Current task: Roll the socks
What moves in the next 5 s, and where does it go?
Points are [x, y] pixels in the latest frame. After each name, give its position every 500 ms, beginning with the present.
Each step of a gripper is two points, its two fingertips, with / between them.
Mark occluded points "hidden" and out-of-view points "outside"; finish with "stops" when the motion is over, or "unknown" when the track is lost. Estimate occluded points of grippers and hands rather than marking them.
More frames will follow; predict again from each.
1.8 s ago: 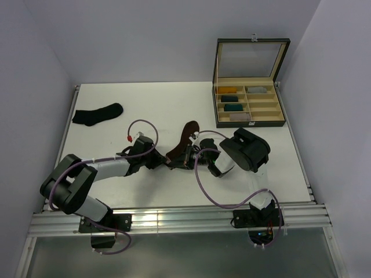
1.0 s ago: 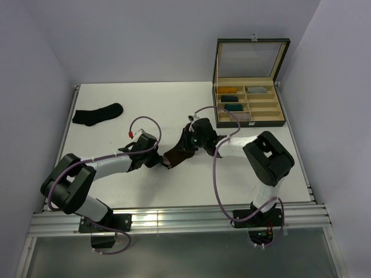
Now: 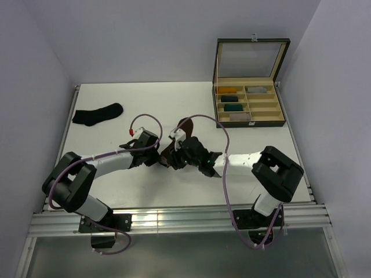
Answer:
robot's left gripper: [160, 159]/[160, 159] [160, 159]/[160, 159] [160, 159]/[160, 159] [158, 161]/[161, 159] [153, 163]/[161, 155] [158, 163]/[165, 156] [163, 160]/[168, 155] [167, 157]/[167, 157] stops
robot's right gripper: [168, 160]/[173, 156] [161, 169]/[167, 161] [162, 166]/[166, 162] [164, 164]/[164, 164] [169, 161]/[169, 161] [172, 162]/[172, 162] [172, 163]/[172, 163] [172, 161]/[175, 162] [167, 162]/[172, 158] [168, 166]/[174, 161] [169, 163]/[169, 163]

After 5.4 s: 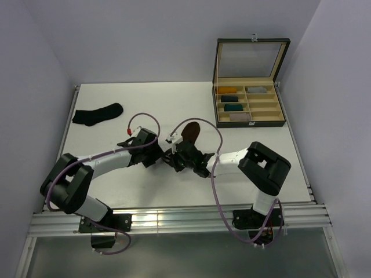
robot's left gripper: [155, 161]/[164, 155] [157, 160]/[166, 151] [162, 162]/[170, 156] [165, 162]/[169, 159] [169, 158]/[169, 158] [166, 159]/[166, 159] [166, 159]/[166, 159] [163, 159]/[165, 158] [156, 161]/[165, 154] [163, 161]/[170, 155] [165, 162]/[172, 156]
robot's right gripper: [170, 162]/[170, 162] [173, 166]/[173, 166] [175, 166]/[175, 166] [175, 166]/[175, 166] [176, 161]/[179, 162] [167, 167]/[173, 162] [167, 170]/[171, 164] [169, 165]/[169, 165] [175, 163]/[175, 163] [178, 167]/[178, 167] [177, 167]/[177, 167]

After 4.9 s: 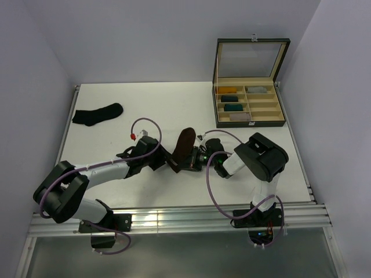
robot's left gripper: [165, 162]/[172, 156] [165, 164]/[172, 159] [165, 164]/[171, 159] [169, 160]/[171, 159] [168, 160]/[170, 159] [162, 162]/[164, 160] [162, 160]/[164, 159] [162, 160]/[164, 159] [162, 160]/[164, 159] [161, 160]/[163, 159] [152, 162]/[162, 153]
robot's right gripper: [177, 167]/[177, 167] [176, 166]/[176, 166] [176, 166]/[176, 166] [176, 164]/[176, 164] [179, 142]/[182, 142] [177, 134]/[180, 134] [180, 142]/[185, 140] [166, 164]/[172, 158] [162, 168]/[167, 163] [166, 164]/[166, 164] [169, 164]/[169, 164]

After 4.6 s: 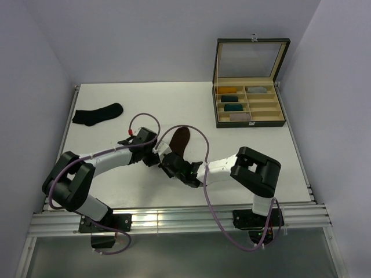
brown sock: [177, 147] [176, 149] [176, 149] [176, 149] [176, 150] [176, 150] [176, 149] [176, 149] [173, 149] [171, 151] [170, 151]
robot's left gripper: [158, 162]/[163, 158] [151, 162]/[161, 152] [156, 162]/[164, 154] [161, 164]/[168, 157] [166, 160]/[166, 159] [165, 160]/[165, 160] [164, 160]/[164, 160] [163, 160]/[164, 159] [154, 166]/[166, 157] [155, 165]/[166, 155] [159, 163]/[166, 157]
robot's right gripper: [166, 164]/[166, 164] [170, 165]/[170, 165] [171, 165]/[171, 165] [172, 164]/[172, 164] [173, 162]/[174, 162] [170, 163]/[176, 157] [166, 173]/[171, 166] [169, 169]/[169, 169] stops

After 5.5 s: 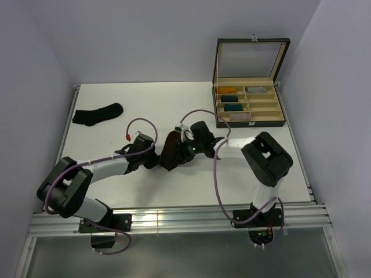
robot's left gripper: [162, 161]/[162, 160] [158, 164]/[159, 164] [158, 164]/[159, 164] [157, 164]/[160, 162] [146, 166]/[156, 159] [149, 166]/[157, 157] [153, 166]/[161, 157] [156, 163]/[163, 156] [159, 160]/[163, 156] stops
robot's right gripper: [171, 163]/[173, 162] [162, 169]/[168, 160] [159, 175]/[164, 166] [161, 168]/[161, 168] [165, 165]/[165, 164] [165, 164]/[165, 164] [166, 164]/[166, 164] [167, 163]/[168, 163] [168, 163]/[168, 163] [171, 161]/[176, 159] [162, 169]/[169, 160]

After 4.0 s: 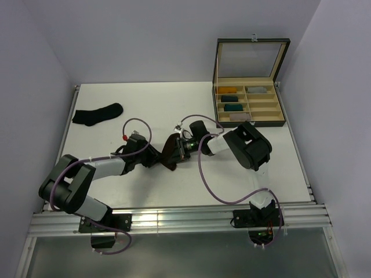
robot's left gripper: [160, 160]/[163, 156] [160, 158]/[163, 156] [159, 159]/[162, 157] [159, 159]/[162, 157] [157, 159]/[163, 156] [144, 163]/[156, 153] [149, 166]/[159, 157] [151, 163]/[156, 158] [156, 159]/[158, 157] stops
robot's right gripper: [168, 163]/[168, 163] [171, 160]/[176, 158] [162, 169]/[169, 161] [163, 170]/[169, 163] [165, 166]/[165, 166] [165, 167]/[165, 167] [164, 168]/[164, 168] [163, 167]/[163, 167] [168, 164]/[173, 162] [159, 171]/[165, 163] [163, 169]/[166, 164]

